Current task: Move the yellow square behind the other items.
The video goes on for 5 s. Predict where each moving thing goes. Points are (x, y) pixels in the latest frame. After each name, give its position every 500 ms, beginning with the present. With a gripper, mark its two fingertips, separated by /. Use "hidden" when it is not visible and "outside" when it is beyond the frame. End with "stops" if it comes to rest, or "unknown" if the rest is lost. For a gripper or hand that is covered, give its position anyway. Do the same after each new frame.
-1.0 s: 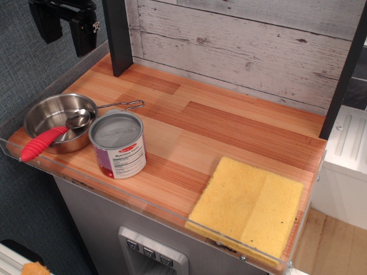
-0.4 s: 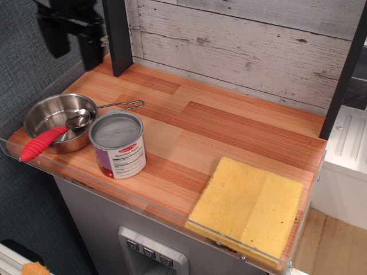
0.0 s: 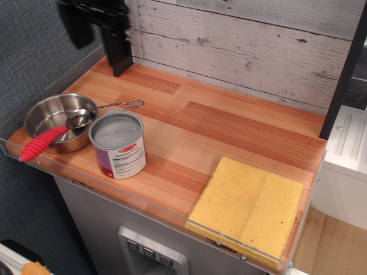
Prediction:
yellow square cloth: (248, 208) (248, 208) (248, 208) (248, 206) (252, 197) (229, 167) (204, 135) (190, 116) (176, 104) (172, 101) (169, 99)
black robot gripper: (85, 46)/(116, 64) (153, 120)/(188, 147) (202, 190)/(220, 205) (225, 222)/(232, 226) (237, 221)/(245, 223) (226, 188)/(234, 187) (210, 151)/(217, 147) (199, 129)/(206, 125) (187, 114)/(193, 109) (184, 111)/(190, 105) (181, 109)/(188, 100)

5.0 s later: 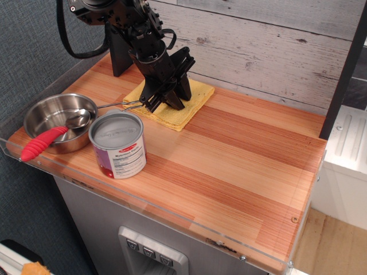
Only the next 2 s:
black robot gripper: (181, 109)/(188, 100) (176, 95)/(197, 71) (166, 84)/(196, 58) (133, 82)/(174, 74) (128, 93)/(174, 95)

